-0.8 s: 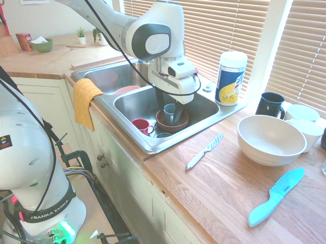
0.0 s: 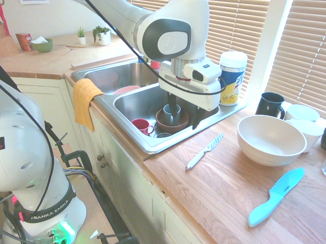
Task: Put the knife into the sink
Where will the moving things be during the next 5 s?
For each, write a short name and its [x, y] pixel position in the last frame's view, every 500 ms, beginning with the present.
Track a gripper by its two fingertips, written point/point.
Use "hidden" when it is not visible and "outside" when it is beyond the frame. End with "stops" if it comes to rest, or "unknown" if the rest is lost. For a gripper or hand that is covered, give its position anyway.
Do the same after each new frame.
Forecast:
small white knife: [205, 151] [205, 151] [205, 151] [205, 151] [205, 151] [205, 151] [205, 151] [206, 151] [199, 146] [203, 139] [194, 119]
gripper: [195, 129]/[177, 118] [207, 146]/[185, 134] [206, 162]/[184, 152] [207, 168]/[185, 157] [205, 163]/[184, 152] [202, 163]/[182, 151] [201, 163]/[182, 151] [197, 159]/[186, 153] [195, 157]/[191, 154] [197, 150]/[195, 149] [194, 125]/[192, 124]

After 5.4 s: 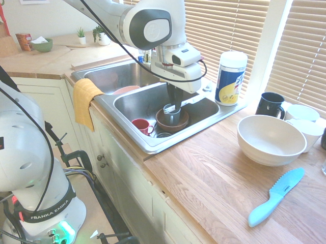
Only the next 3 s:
small white knife: [186, 103] [174, 97] [176, 106] [179, 116] [181, 123] [177, 128] [175, 132]
gripper: [178, 108]/[177, 107] [165, 103]/[164, 102] [168, 116]/[167, 115] [172, 124]/[172, 123] [175, 129]/[174, 128] [173, 132]/[173, 132] [173, 135]/[172, 134]

